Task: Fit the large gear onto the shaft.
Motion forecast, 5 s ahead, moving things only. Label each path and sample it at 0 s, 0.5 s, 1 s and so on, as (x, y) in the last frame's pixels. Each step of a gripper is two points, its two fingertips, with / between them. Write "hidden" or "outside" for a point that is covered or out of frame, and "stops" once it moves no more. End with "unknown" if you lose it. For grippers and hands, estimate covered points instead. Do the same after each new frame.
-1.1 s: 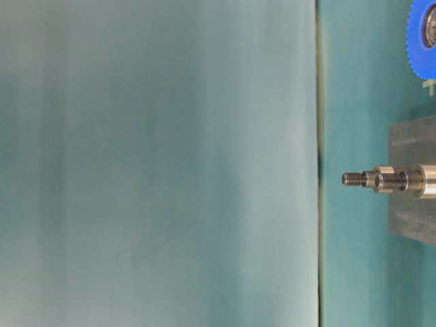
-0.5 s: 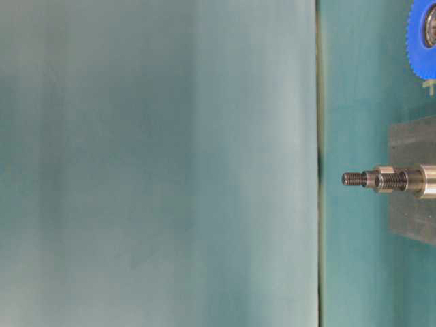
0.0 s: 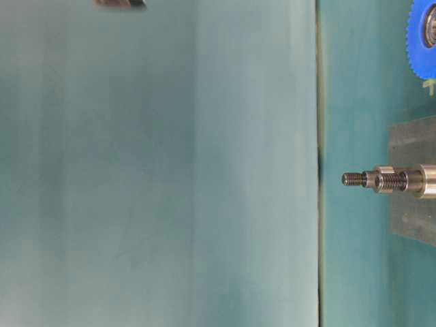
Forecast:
large blue gear: (435, 27) (435, 27) (435, 27) (435, 27) (428, 30) (413, 41) (389, 89) (365, 137) (345, 177) (353, 178) (364, 179)
robot's right gripper: outside (383, 23)/(359, 24) (429, 33)/(394, 31) outside/(411, 28) outside/(421, 29) (396, 43)/(381, 39) (303, 135)/(298, 123) (319, 178)/(313, 163) (333, 182)/(325, 168) (337, 185)/(328, 171) (340, 190)/(327, 169)

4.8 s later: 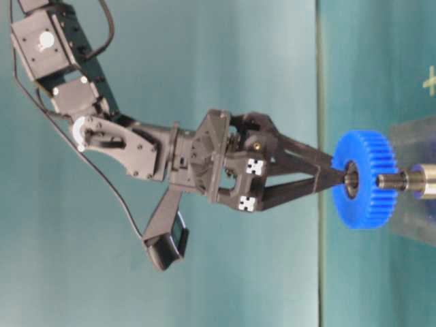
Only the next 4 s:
robot's right gripper: (342, 191)/(329, 169) (325, 200)/(314, 178) (337, 204)/(325, 182) (347, 196)/(335, 173) (345, 208)/(335, 184) (362, 196)/(347, 174) (300, 197)/(295, 176) (262, 136)/(261, 127) (294, 94)/(285, 100)

